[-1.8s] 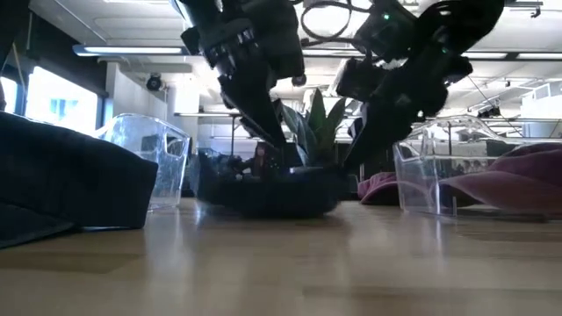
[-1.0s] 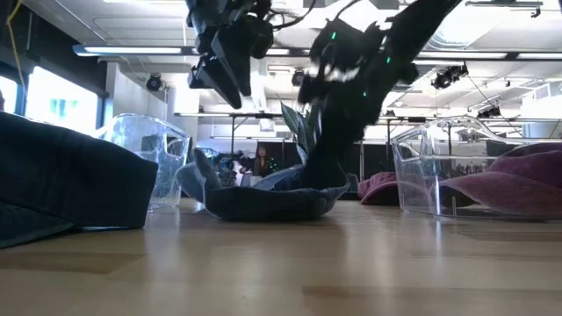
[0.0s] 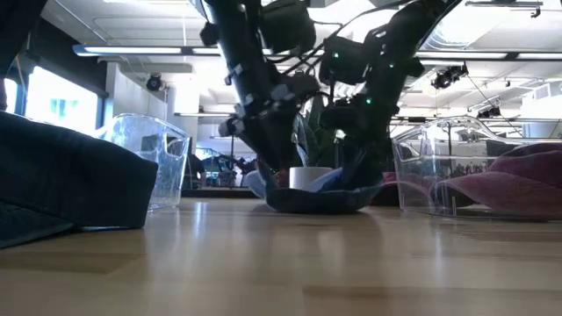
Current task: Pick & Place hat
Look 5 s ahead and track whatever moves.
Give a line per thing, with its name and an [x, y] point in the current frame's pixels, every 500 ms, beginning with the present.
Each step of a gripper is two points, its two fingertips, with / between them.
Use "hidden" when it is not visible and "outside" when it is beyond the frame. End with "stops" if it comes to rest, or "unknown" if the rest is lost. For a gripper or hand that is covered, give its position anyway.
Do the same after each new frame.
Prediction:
blue denim cap: [314, 190] [315, 189] [316, 188] [315, 180] [309, 177] [308, 177] [313, 177] [319, 181] [321, 171] [317, 137] [310, 133]
robot's left gripper: [272, 168]/[283, 165] [276, 167]/[284, 165] [270, 139]/[273, 136] [273, 141]/[279, 138] [270, 178]/[276, 177] [243, 204]/[249, 204] [269, 175]/[274, 174] [254, 199]/[258, 199] [246, 157]/[247, 156] [295, 108]/[298, 108] [318, 102]/[319, 108]
robot's right gripper: [344, 181]/[344, 182] [346, 180]/[347, 181] [342, 178]/[343, 178] [337, 166]/[337, 167] [332, 148]/[333, 149] [344, 155]/[344, 155] [342, 153]/[342, 153] [353, 151]/[353, 151] [349, 148]/[350, 149] [346, 118]/[347, 119] [342, 115]/[343, 116]

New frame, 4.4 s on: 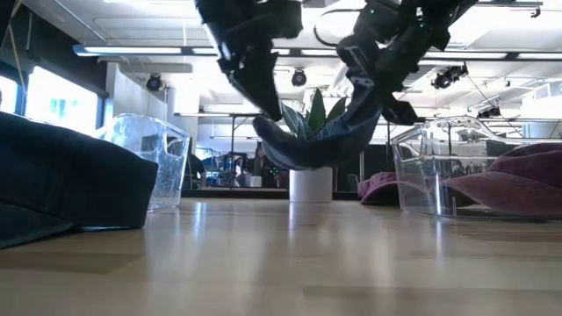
blue denim cap: [318, 138] [312, 133] [301, 124] [299, 118] [278, 103] [223, 74] [169, 46] [119, 60] [75, 101] [61, 130] [60, 131]
robot's left gripper: [278, 118]/[280, 118] [326, 95]/[328, 99] [304, 125]/[308, 140] [320, 125]/[320, 126] [303, 93]/[304, 93] [279, 27]/[279, 27] outside [147, 23]/[147, 23] [114, 65]/[114, 65] [60, 102]/[71, 103] [24, 70]/[35, 62]
robot's right gripper: [346, 120]/[347, 121] [344, 116]/[345, 118] [335, 106]/[336, 107] [335, 101]/[336, 104] [330, 82]/[335, 97] [350, 21]/[354, 43] [348, 25]/[353, 47] [333, 29]/[338, 51] stops

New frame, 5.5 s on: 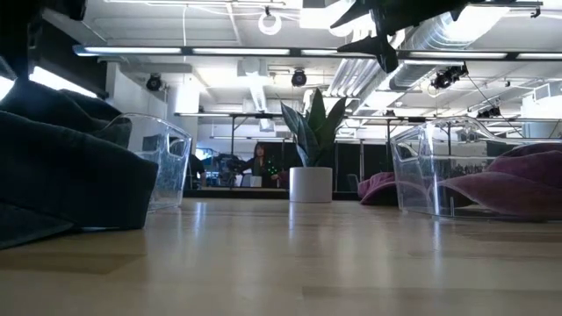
blue denim cap: [60, 133] [58, 144] [57, 146] [58, 156] [58, 157] [58, 157] [60, 160] [60, 160] [60, 163] [63, 170] [64, 171]
robot's left gripper: [28, 77]/[28, 76] outside [25, 60]/[25, 60] [16, 135]/[16, 135] outside [39, 117]/[39, 117] [14, 109]/[14, 109] [122, 73]/[122, 73] [95, 122]/[95, 122] [88, 120]/[88, 120] [114, 136]/[114, 136]

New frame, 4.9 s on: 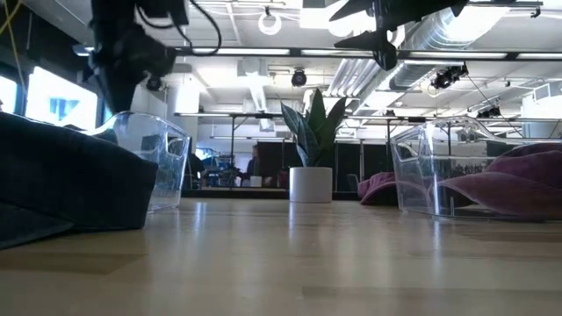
dark teal cap: [44, 179] [44, 179] [44, 179] [44, 179] [44, 179] [44, 179] [44, 179] [46, 178] [70, 184] [88, 189] [91, 190]
robot's left gripper: [126, 122]/[126, 122] [99, 158]/[99, 158] [125, 112]/[125, 112] [122, 154]/[122, 154] [151, 125]/[151, 125] [74, 62]/[74, 62] outside outside outside outside [14, 113]/outside
robot's right gripper: [330, 21]/[335, 44] [330, 20]/[335, 43] [330, 20]/[335, 43] [330, 21]/[335, 44] [330, 22]/[335, 45] [330, 22]/[335, 45] [331, 19]/[334, 42] [329, 13]/[334, 38] [329, 6]/[334, 33] stops

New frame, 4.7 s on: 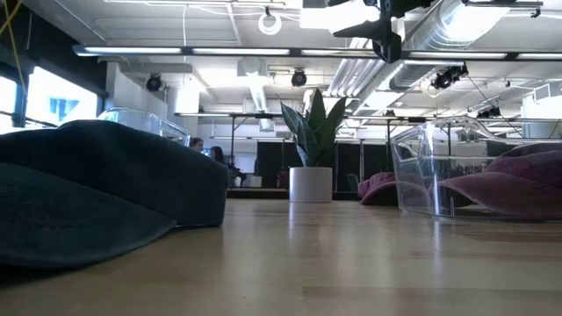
dark teal cap: [92, 190] [90, 190] [90, 183] [84, 153] [86, 179] [88, 181] [88, 181] [88, 181] [88, 181] [87, 162] [99, 136]
robot's left gripper: outside [5, 115]/outside [55, 157]/outside [69, 61]/outside outside outside [15, 40]/outside [81, 113]/outside [66, 164]/outside [76, 100]/outside outside
robot's right gripper: [330, 7]/[334, 34] [330, 7]/[335, 34] [331, 9]/[336, 36] [333, 12]/[338, 39] [332, 14]/[337, 40] [335, 17]/[339, 42] [341, 29]/[345, 52] stops

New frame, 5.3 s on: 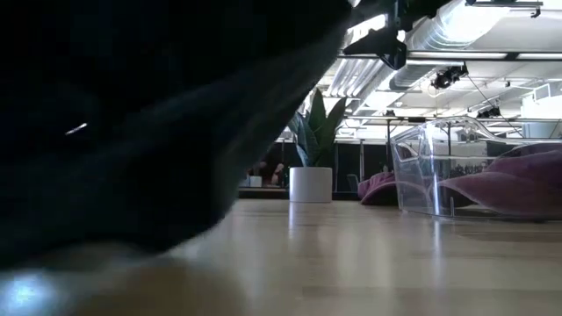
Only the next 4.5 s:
dark teal cap: [127, 110] [261, 129] [328, 154] [309, 170] [308, 163] [308, 163] [307, 161] [305, 158] [304, 157] [286, 139]
robot's left gripper: outside outside [300, 92]/[300, 91] [284, 105]/[289, 100] [248, 43]/[249, 35] [199, 61]/[198, 48] [217, 39]/[215, 20] [212, 30]/[210, 11] [205, 35]/[201, 17] [202, 22]/[199, 4]
robot's right gripper: [341, 29]/[344, 51] outside/[378, 25] outside/[415, 19] outside/[389, 28] [361, 9]/[354, 44] [333, 93]/[324, 118] [286, 59]/[285, 63] [280, 39]/[280, 43] [292, 95]/[286, 115] outside

